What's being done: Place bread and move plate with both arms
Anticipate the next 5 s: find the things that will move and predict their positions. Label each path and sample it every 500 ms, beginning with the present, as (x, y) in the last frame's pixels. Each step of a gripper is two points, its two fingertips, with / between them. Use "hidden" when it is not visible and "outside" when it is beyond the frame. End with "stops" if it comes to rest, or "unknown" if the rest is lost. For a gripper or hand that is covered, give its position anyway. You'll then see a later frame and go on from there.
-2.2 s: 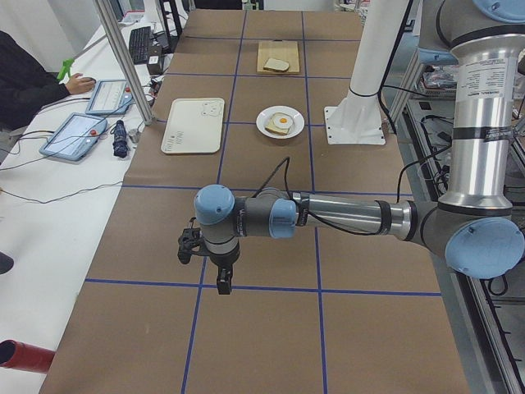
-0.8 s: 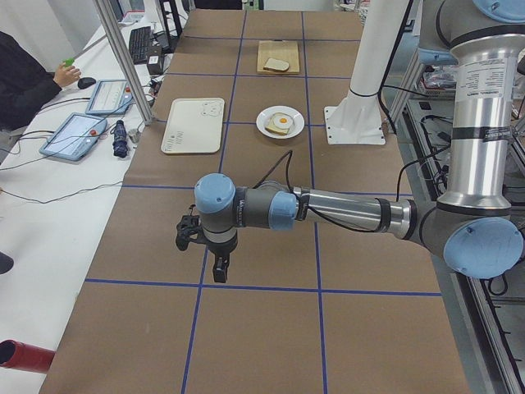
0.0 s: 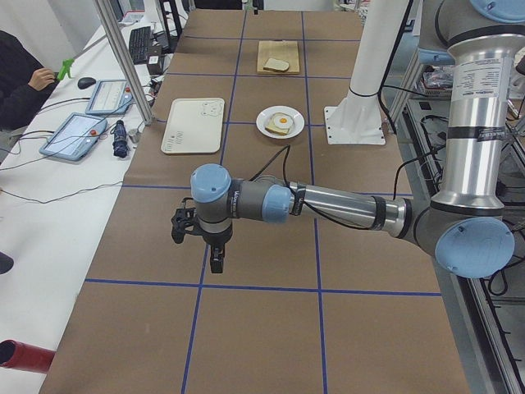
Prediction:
robot's right gripper: (258, 15)/(260, 10) (265, 32)/(269, 27) (276, 43)/(279, 41) (280, 53)/(283, 51) (281, 59)/(284, 56) (282, 61)/(284, 58) stops

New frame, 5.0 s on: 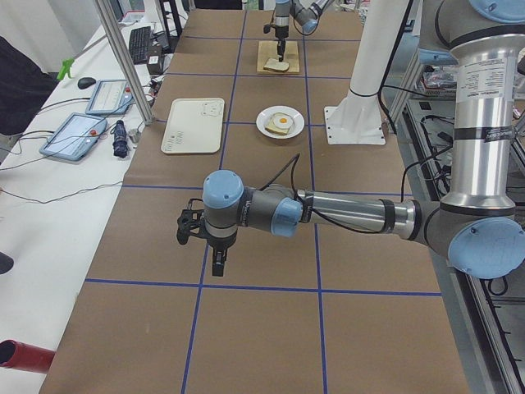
plain bread slice: (276, 65) (276, 65) (276, 65) (274, 71) (270, 79) (268, 87) (273, 98) (278, 108) (282, 118) stops
robot's left gripper: (219, 272)/(223, 243) (219, 271)/(223, 243) (218, 271)/(222, 243) (218, 271)/(222, 242) (218, 271)/(222, 243) (217, 272)/(221, 244) (217, 270)/(220, 241) (214, 270)/(217, 241) (212, 270)/(215, 242) (209, 268)/(213, 239) (202, 252)/(205, 224)
robot's right gripper: (282, 63)/(283, 62) (282, 64)/(283, 63) (282, 62)/(282, 62) (279, 55)/(279, 54) (267, 58)/(267, 58) (270, 80)/(270, 80) (285, 102)/(285, 102) (286, 110)/(286, 110) (284, 112)/(284, 112) (281, 113)/(281, 112) (268, 91)/(269, 90)

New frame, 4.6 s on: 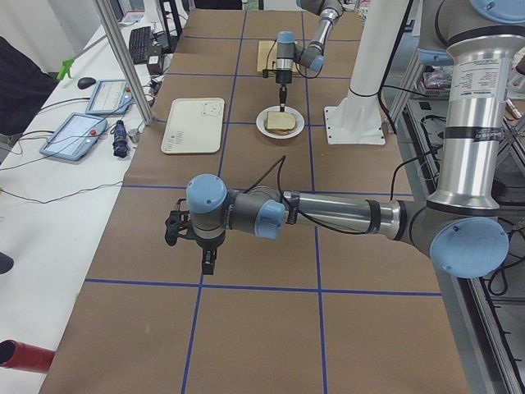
robot's left gripper: (207, 266)/(212, 237) (201, 239)/(203, 212) (211, 183)/(210, 161) (232, 148)/(228, 128) (253, 141)/(251, 121) (267, 138)/(265, 119) (275, 139)/(273, 121) (277, 142)/(275, 125) (279, 140)/(277, 128) (278, 135)/(278, 132) (279, 132)/(279, 131)
robot's right gripper: (279, 110)/(279, 109) (262, 84)/(265, 83) (245, 66)/(251, 65) (241, 58)/(246, 55) (243, 56)/(247, 52) (244, 56)/(248, 53) stops

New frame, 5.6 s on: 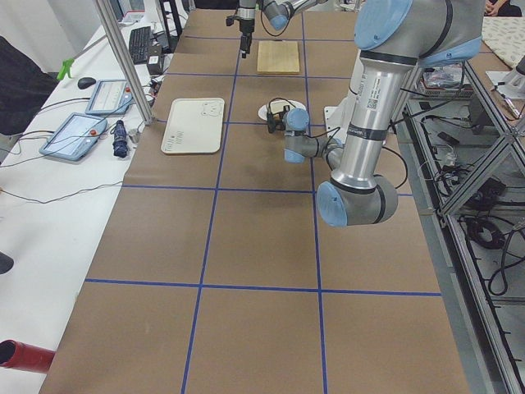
plain bread slice: (282, 112) (254, 109) (226, 106) (203, 105) (194, 112) (189, 117) stops
white round plate: (282, 113) (254, 111) (227, 109) (204, 109) (195, 116) (190, 121) stops
robot's left gripper: (284, 123)/(284, 122) (279, 113)/(279, 112) (245, 110)/(244, 109) (216, 113)/(215, 112) (205, 120)/(204, 120) (210, 128)/(204, 120) (225, 136)/(217, 119) (221, 164)/(221, 147) (203, 194)/(207, 177) (190, 233)/(196, 214) (204, 283)/(211, 256)
robot's right gripper: (246, 59)/(249, 55) (245, 58)/(249, 54) (244, 54)/(247, 50) (242, 48)/(245, 44) (242, 47)/(245, 43) (242, 47)/(245, 43) (242, 41)/(243, 36) (237, 29)/(239, 22) (237, 24)/(239, 15) (243, 12)/(242, 3) (251, 7)/(252, 0)

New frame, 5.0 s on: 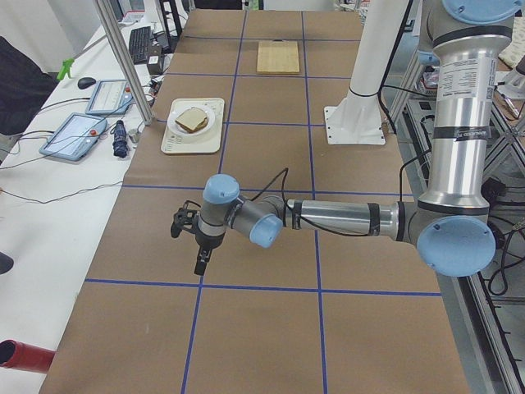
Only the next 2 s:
robot's left gripper: (206, 285)/(213, 258) (215, 293)/(219, 263) (215, 290)/(220, 260) (221, 289)/(227, 260) (224, 291)/(229, 262)

